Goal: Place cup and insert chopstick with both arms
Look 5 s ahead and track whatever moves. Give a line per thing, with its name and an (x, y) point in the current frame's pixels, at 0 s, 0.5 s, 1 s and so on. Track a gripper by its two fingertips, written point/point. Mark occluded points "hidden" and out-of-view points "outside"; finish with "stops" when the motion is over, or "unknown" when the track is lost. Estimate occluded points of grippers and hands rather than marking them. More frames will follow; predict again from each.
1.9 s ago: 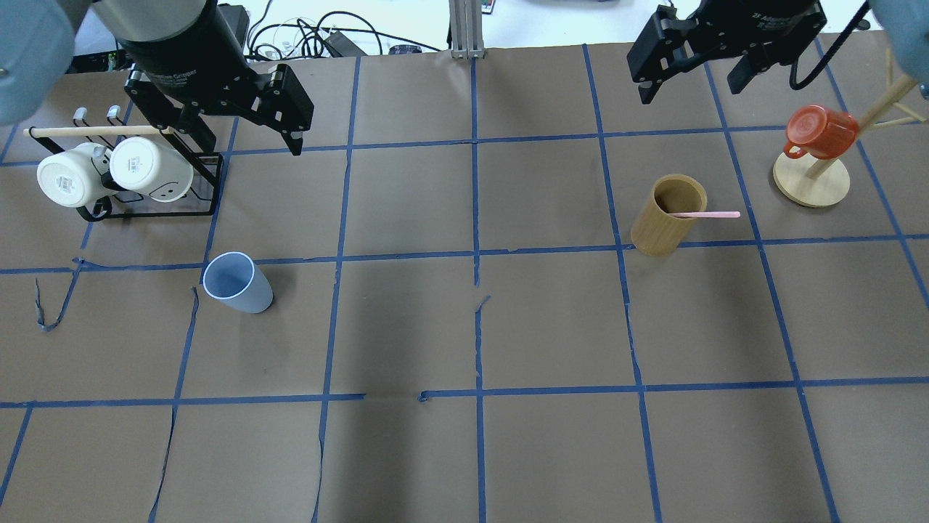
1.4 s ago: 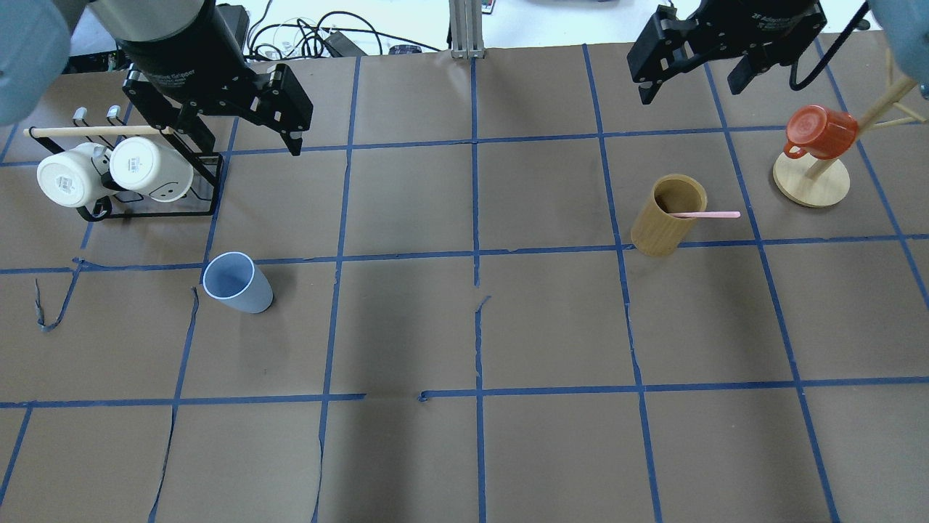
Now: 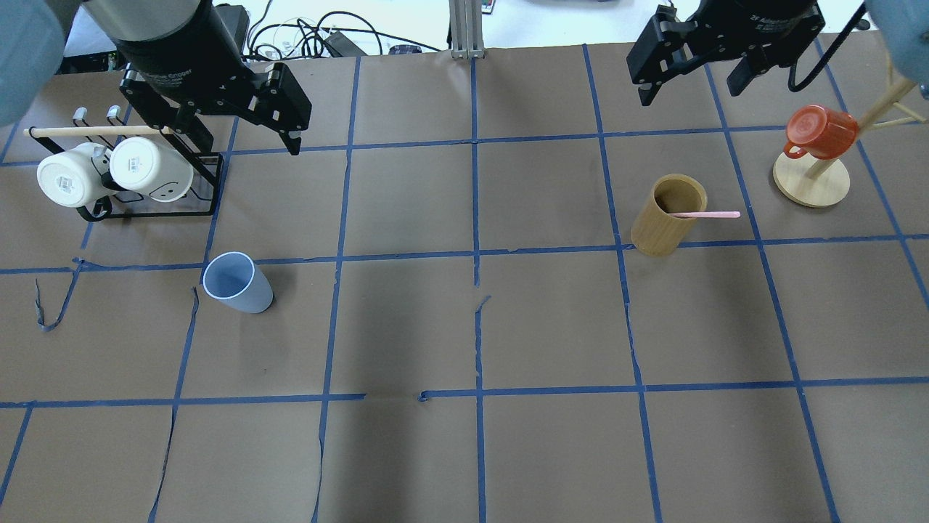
light blue cup: (238, 282) (238, 282) (238, 282) (238, 282) (238, 282) (238, 282) (238, 281) (238, 275) (239, 260) (293, 246) (357, 256)
robot's left gripper: (213, 148)/(293, 148) (213, 149)/(293, 149) (224, 176)/(299, 176) (243, 235)/(304, 239) (235, 252)/(288, 259) (232, 273)/(282, 281) (249, 283)/(273, 286) (256, 274)/(259, 274) (257, 258)/(259, 258) (307, 240)/(310, 240) (391, 248)/(394, 247)
robot's right gripper: (646, 98)/(728, 89) (647, 97)/(729, 88) (647, 97)/(729, 89) (656, 95)/(738, 88) (679, 104)/(753, 96) (705, 133)/(773, 122) (718, 173)/(781, 164) (712, 189)/(773, 180) (708, 200)/(768, 191) stops

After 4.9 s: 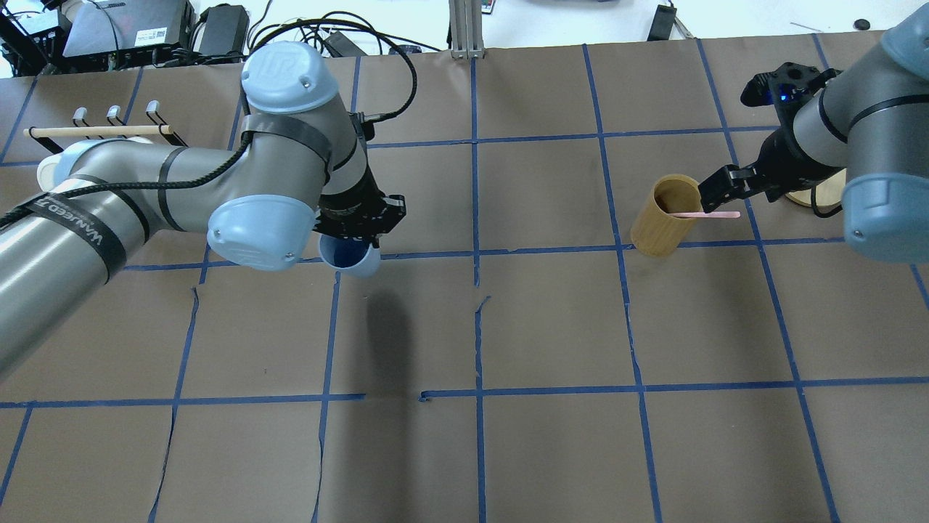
light blue cup: (348, 250) (383, 274) (417, 299) (436, 310) stops
pink chopstick: (695, 215) (695, 215) (695, 215) (695, 215) (695, 215) (695, 215) (695, 215) (695, 213) (696, 206) (700, 195) (718, 182)
robot's left gripper: (370, 241)/(373, 240) (436, 277)/(439, 277) (451, 297)/(454, 297) (444, 299)/(462, 297) (398, 241)/(460, 235) (319, 180)/(393, 175) (275, 177)/(350, 169) (247, 168)/(322, 159) (241, 166)/(317, 157) (230, 163)/(306, 159) (228, 163)/(305, 159)
robot's right gripper: (708, 204)/(767, 195) (707, 206)/(767, 197) (701, 218)/(759, 208) (699, 226)/(753, 216) (704, 225)/(744, 218) (711, 224)/(733, 219) (714, 222)/(728, 219) (715, 220)/(723, 219) (722, 207)/(727, 206) (733, 197)/(738, 196) (759, 177)/(766, 176)

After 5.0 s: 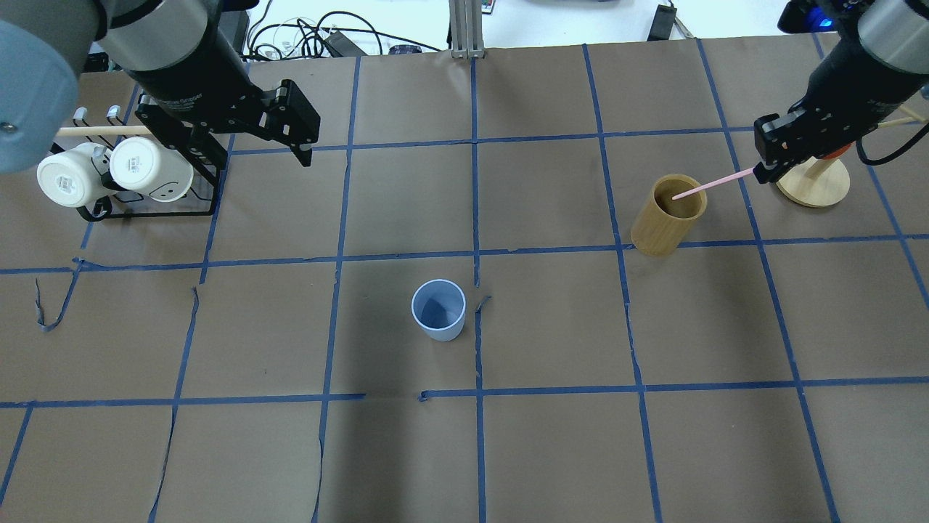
pink chopstick: (718, 182) (726, 171) (678, 187) (623, 206) (545, 227) (474, 255) (452, 276) (442, 287) (433, 297) (430, 304) (431, 308)
robot's right gripper: (760, 177)/(766, 176) (767, 165)/(774, 164) (727, 153)/(734, 153) (669, 183)/(677, 183) (540, 226)/(548, 226) (470, 263)/(478, 264) (442, 285)/(450, 286) (426, 299)/(433, 299) (429, 308)/(435, 308) stops

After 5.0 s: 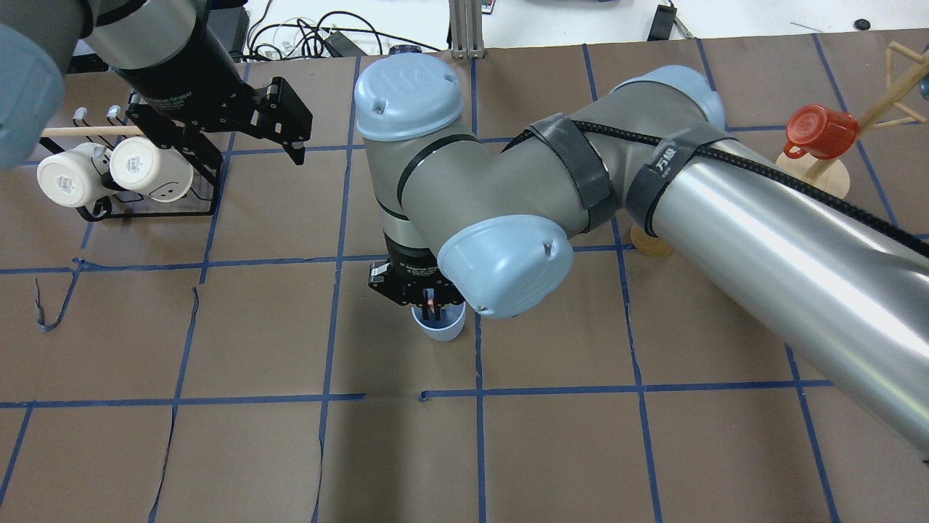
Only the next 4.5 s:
pink chopstick: (431, 308) (432, 316) (433, 324) stops
robot's right gripper: (431, 313)/(437, 313) (424, 303)/(436, 303) (413, 270)/(468, 270) (464, 203)/(534, 192) (563, 137)/(640, 134) (614, 130)/(693, 125) (644, 123)/(724, 117) (660, 121)/(740, 113) stops

